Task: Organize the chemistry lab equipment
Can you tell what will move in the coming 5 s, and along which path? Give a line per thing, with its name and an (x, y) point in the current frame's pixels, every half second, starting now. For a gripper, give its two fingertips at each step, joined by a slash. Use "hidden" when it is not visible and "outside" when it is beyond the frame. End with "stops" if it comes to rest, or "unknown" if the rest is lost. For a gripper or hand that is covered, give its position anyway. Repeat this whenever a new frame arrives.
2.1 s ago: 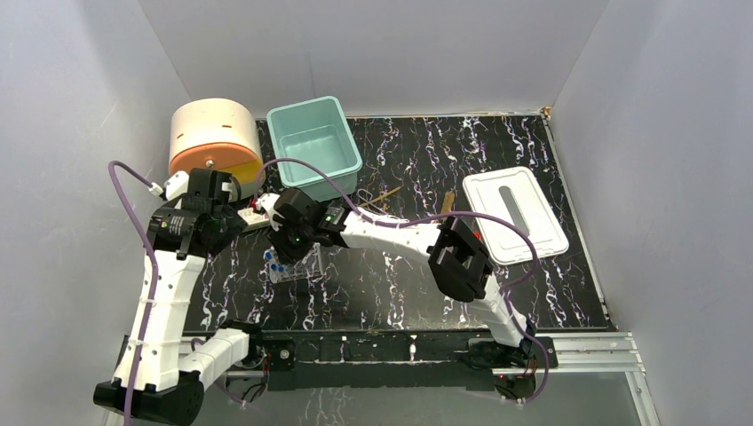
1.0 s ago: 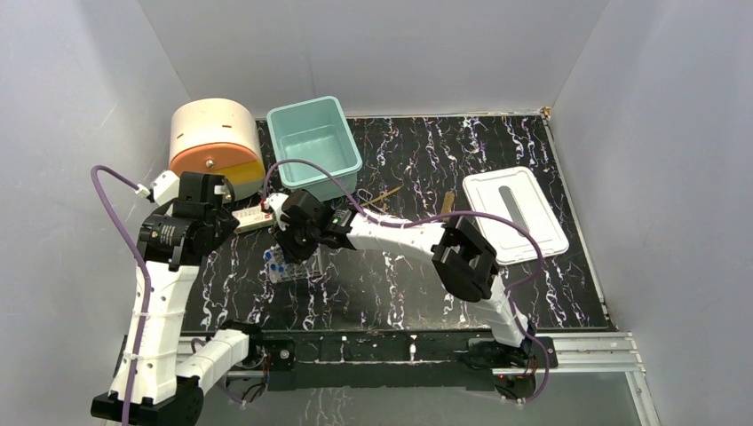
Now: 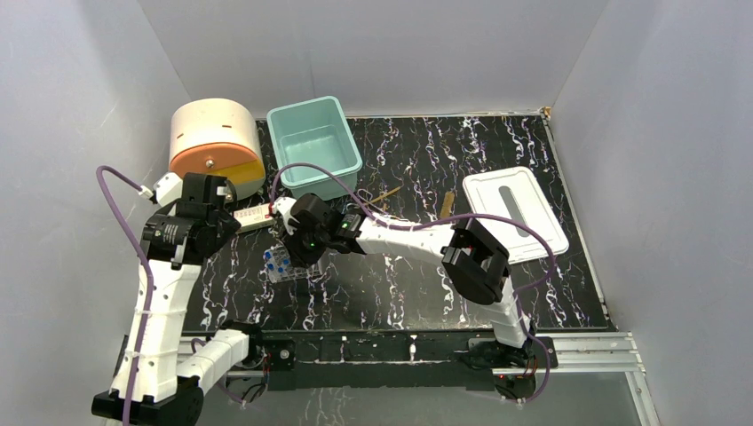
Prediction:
robot's left gripper: (213, 239)/(225, 227) (213, 242)/(225, 230) (213, 242)/(225, 230) (218, 248)/(229, 236) (245, 252)/(250, 247) (257, 255)/(265, 249) (267, 252)/(271, 249) (269, 256)/(272, 254) (269, 264)/(274, 261) stops
robot's right gripper: (292, 265)/(295, 261) (286, 265)/(288, 261) (283, 265)/(286, 261) (291, 255)/(294, 252) (317, 248)/(320, 245) (320, 240)/(324, 237) (324, 239)/(328, 236) stops

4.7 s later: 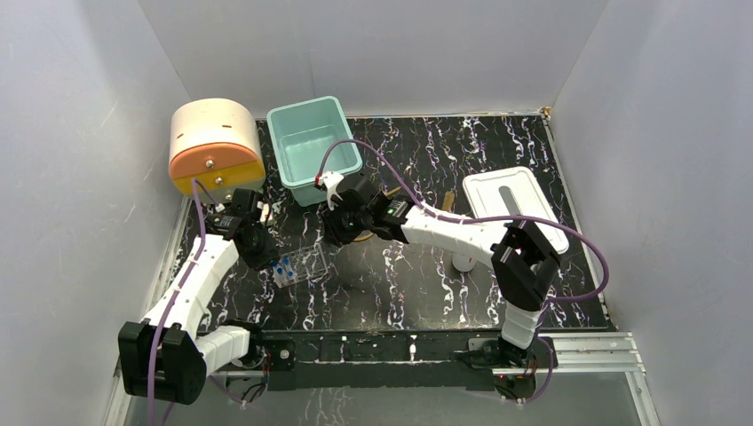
graduated cylinder with blue base: hidden hidden hidden hidden (354, 227) (354, 227) (354, 230) (355, 239) (356, 226) (356, 214) (354, 193)
robot's left gripper: (271, 265)/(275, 262) (272, 268)/(277, 264) (275, 266)/(280, 262) (259, 227)/(271, 218) (260, 189)/(291, 170) (272, 175)/(299, 153) (272, 175)/(299, 151) (270, 177)/(298, 154) (269, 181)/(297, 158) (268, 185)/(297, 163) (265, 189)/(294, 166)
robot's right gripper: (325, 240)/(328, 236) (327, 242)/(331, 239) (328, 241)/(331, 238) (329, 233)/(334, 229) (368, 206)/(384, 200) (368, 232)/(379, 221) (360, 226)/(369, 212) (361, 237)/(364, 228) (358, 250)/(360, 241) (360, 236)/(362, 230) (362, 196)/(366, 191)

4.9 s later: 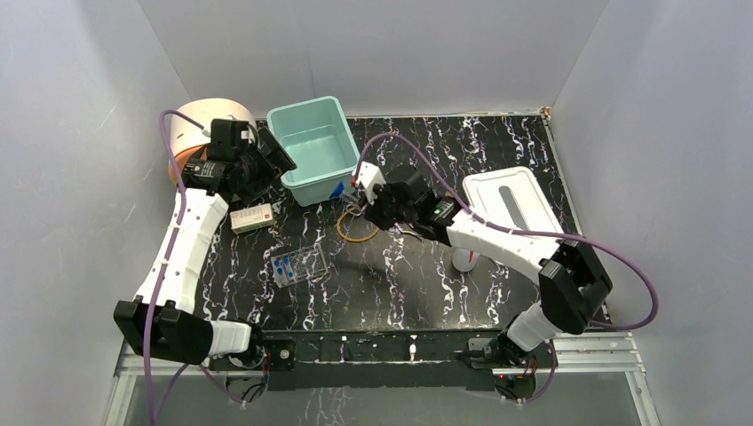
graduated cylinder with blue base: (356, 204) (340, 133) (332, 128) (338, 145) (335, 152) hidden hidden (338, 168) stops
robot's left gripper: (265, 190)/(294, 166) (268, 190)/(296, 166) (268, 199)/(296, 175) (268, 205)/(297, 181) (268, 207)/(297, 183) (267, 208)/(296, 184) (267, 206)/(296, 183) (261, 188)/(291, 167) (261, 170)/(291, 150) (267, 167)/(295, 147) (267, 169)/(295, 149)
robot's right gripper: (365, 215)/(369, 209) (338, 141)/(344, 138) (329, 145)/(335, 142) (338, 163)/(344, 161) (335, 170)/(341, 168) (341, 184)/(349, 181) (332, 172)/(347, 167) (351, 148)/(380, 141) (442, 170)/(477, 169) (461, 239)/(493, 244) (456, 250)/(490, 256)

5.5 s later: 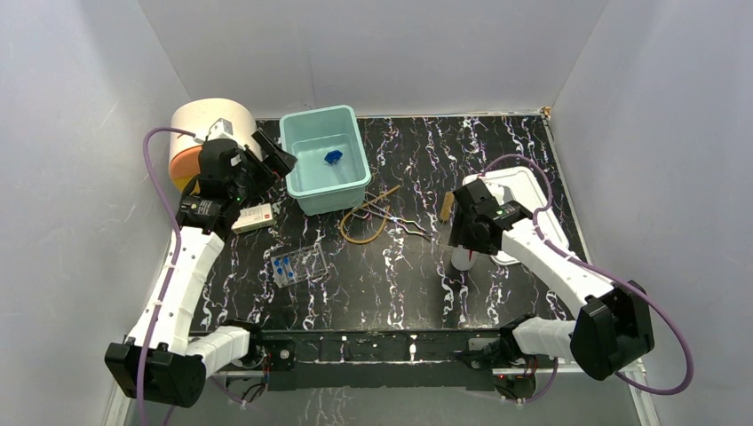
wash bottle with red nozzle: (466, 252) (455, 230) (411, 176) (350, 151) (316, 167) (309, 179) (307, 183) (306, 186) stops
robot's left gripper: (267, 179)/(294, 158) (267, 183)/(294, 161) (247, 168)/(276, 145) (214, 155)/(247, 129) (213, 162)/(247, 137) (216, 168)/(251, 143) (219, 169)/(253, 146) (222, 169)/(256, 146) (227, 166)/(261, 145) (247, 169)/(278, 150) (248, 168)/(279, 149)
robot's right gripper: (457, 244)/(479, 249) (451, 226)/(473, 230) (400, 170)/(423, 167) (334, 148)/(355, 140) (311, 181)/(327, 170) (304, 196)/(318, 184) (304, 200)/(319, 187) (301, 198)/(319, 185) (310, 170)/(332, 158) (391, 190)/(414, 187) (439, 221)/(446, 222)

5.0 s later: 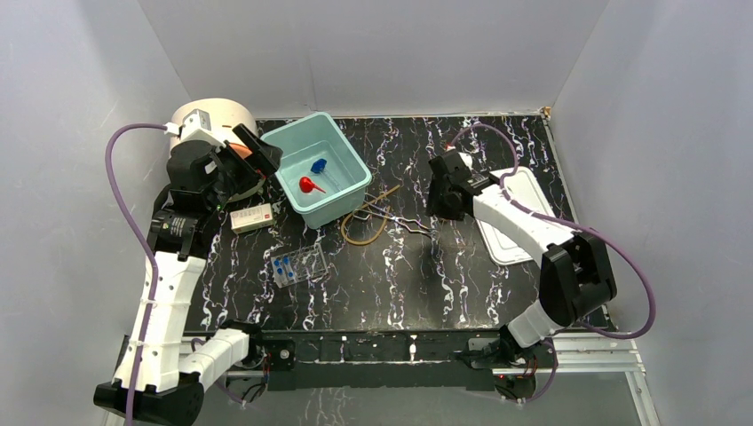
tan test tube brush: hidden hidden hidden hidden (426, 158) (383, 110) (322, 113) (315, 133) (321, 151) (328, 169) (328, 171)
robot's left gripper: (248, 168)/(279, 149) (248, 168)/(279, 149) (248, 170)/(279, 151) (246, 170)/(278, 152) (246, 170)/(278, 152) (248, 170)/(281, 153) (246, 170)/(279, 152) (234, 173)/(268, 153) (226, 178)/(260, 156) (224, 175)/(259, 153) (230, 174)/(264, 152)
robot's right gripper: (431, 213)/(446, 216) (441, 234)/(450, 235) (439, 238)/(445, 239) (443, 237)/(443, 237) (427, 190)/(427, 190) (382, 141)/(382, 141) (323, 143)/(323, 143) (335, 177)/(335, 177) (337, 188)/(337, 188) (322, 169)/(331, 165) (366, 179)/(385, 171)

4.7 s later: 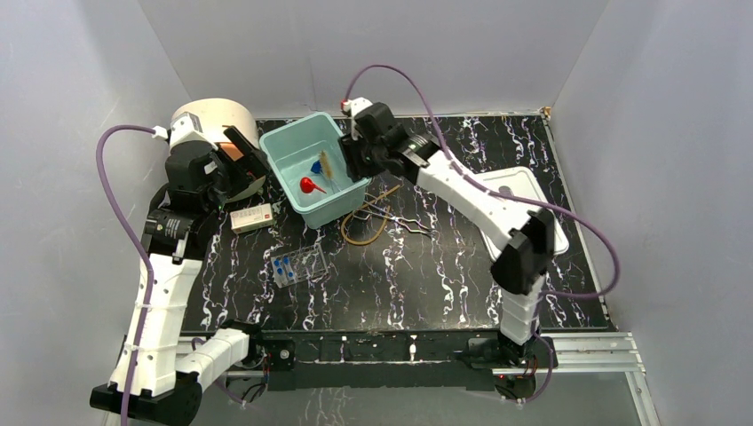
metal crucible tongs: (392, 215) (392, 215) (392, 215) (392, 215) (391, 217) (391, 220) (393, 222) (402, 226) (406, 218) (407, 201) (402, 181)
robot's left gripper: (229, 174)/(263, 152) (235, 174)/(268, 153) (237, 176)/(270, 155) (232, 175)/(266, 156) (233, 175)/(268, 156) (235, 173)/(270, 154) (235, 173)/(270, 154) (236, 173)/(271, 154) (238, 174)/(272, 155) (288, 181)/(314, 163) (364, 194)/(382, 179)
robot's right gripper: (349, 173)/(364, 166) (396, 196)/(416, 190) (395, 224)/(413, 215) (391, 225)/(404, 214) (395, 223)/(399, 218) (400, 232)/(406, 226) (402, 232)/(405, 229) (412, 232)/(415, 229) (416, 228)/(419, 225) (416, 218)/(420, 217) (407, 198)/(412, 197)

